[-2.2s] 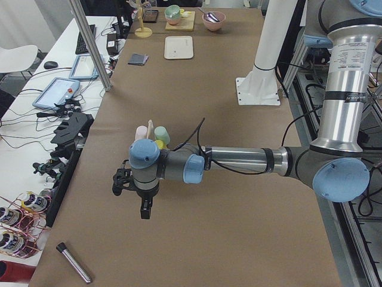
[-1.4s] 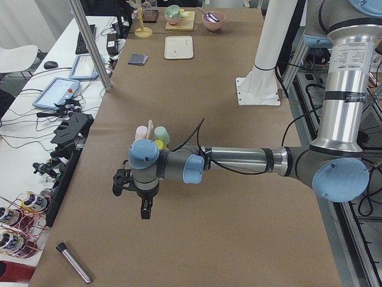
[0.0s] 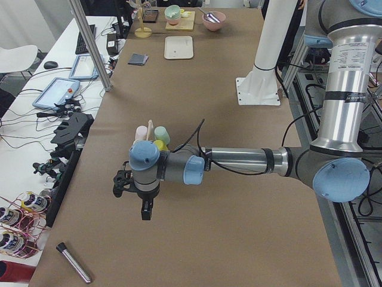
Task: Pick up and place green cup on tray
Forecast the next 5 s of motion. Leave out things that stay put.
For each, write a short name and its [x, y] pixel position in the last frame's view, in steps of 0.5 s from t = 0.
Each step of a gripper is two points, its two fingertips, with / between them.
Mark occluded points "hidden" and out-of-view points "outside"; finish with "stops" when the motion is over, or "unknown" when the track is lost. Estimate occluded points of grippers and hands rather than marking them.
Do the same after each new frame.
robot's left gripper: [148, 216]/[152, 194] [148, 216]/[152, 194] [148, 216]/[152, 194] [147, 216]/[151, 194] [146, 213]/[150, 191] [146, 202]/[150, 180] [147, 173]/[153, 156] [157, 143]/[166, 129] [171, 123]/[182, 113] [171, 111]/[187, 110] [171, 114]/[186, 124]
robot's right gripper: [191, 8]/[192, 3] [184, 18]/[185, 13] [182, 26]/[182, 20] [183, 29]/[183, 23] [183, 31]/[183, 26] [182, 34]/[183, 29] [182, 36]/[182, 32] [182, 37]/[182, 34] stops

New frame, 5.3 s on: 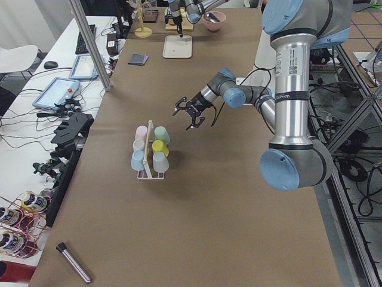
cream rectangular tray: [177, 47] [176, 46] [175, 44] [172, 41] [171, 41] [174, 57] [178, 72] [178, 79] [178, 86] [181, 94] [183, 97]
robot's left gripper: [173, 117]/[185, 130] [174, 121]/[182, 135] [172, 124]/[179, 137] [170, 126]/[176, 138] [169, 129]/[175, 141] [164, 128]/[169, 140] [161, 130]/[167, 142] [159, 131]/[165, 143] [158, 132]/[163, 143] [158, 134]/[161, 143] [158, 132]/[161, 140]
robot's right gripper: [183, 37]/[183, 37] [182, 36]/[182, 36] [179, 31]/[179, 31] [178, 27]/[178, 27] [180, 29]/[180, 28] [183, 43]/[183, 43] [186, 56]/[186, 56] [184, 65]/[184, 65] [186, 73]/[186, 73] [189, 79]/[189, 79] [190, 80]/[190, 80]

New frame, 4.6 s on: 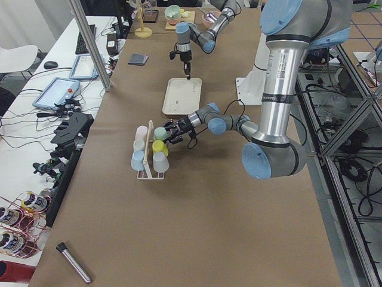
pale green cup: [161, 135] [161, 131] [162, 123] [163, 114] [165, 105] [167, 92] [169, 79] [175, 76] [179, 79] [181, 83] [183, 87]
robot's left gripper: [158, 134]/[161, 143] [158, 130]/[161, 139] [159, 126]/[162, 135] [160, 118]/[163, 128] [161, 102]/[164, 113] [162, 81]/[166, 92] [163, 68]/[169, 76] [170, 73]/[179, 75] [176, 77]/[185, 77] [179, 84]/[188, 82] [181, 88]/[189, 85]
robot's right gripper: [190, 80]/[190, 80] [190, 80]/[190, 80] [189, 80]/[189, 79] [176, 68]/[179, 64] [171, 49]/[173, 47] [176, 37]/[176, 36] [188, 26]/[187, 23] [190, 18]/[189, 14] [191, 7]/[190, 2] [194, 4]/outside [196, 4]/outside

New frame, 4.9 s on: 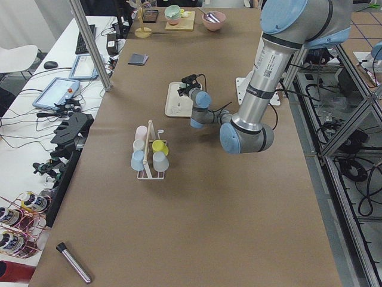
robot's left gripper: [181, 88]/[189, 84] [180, 89]/[189, 86] [180, 89]/[189, 86] [180, 89]/[190, 86] [179, 90]/[190, 86] [180, 89]/[191, 84] [175, 72]/[188, 66] [148, 66]/[161, 60] [117, 98]/[128, 90] [127, 151]/[130, 133] [144, 190]/[146, 170]

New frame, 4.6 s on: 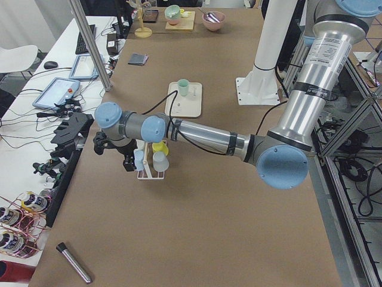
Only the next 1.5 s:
robot's left gripper: [133, 166]/[135, 147] [148, 197]/[150, 176] [151, 208]/[152, 186] [150, 211]/[152, 188]

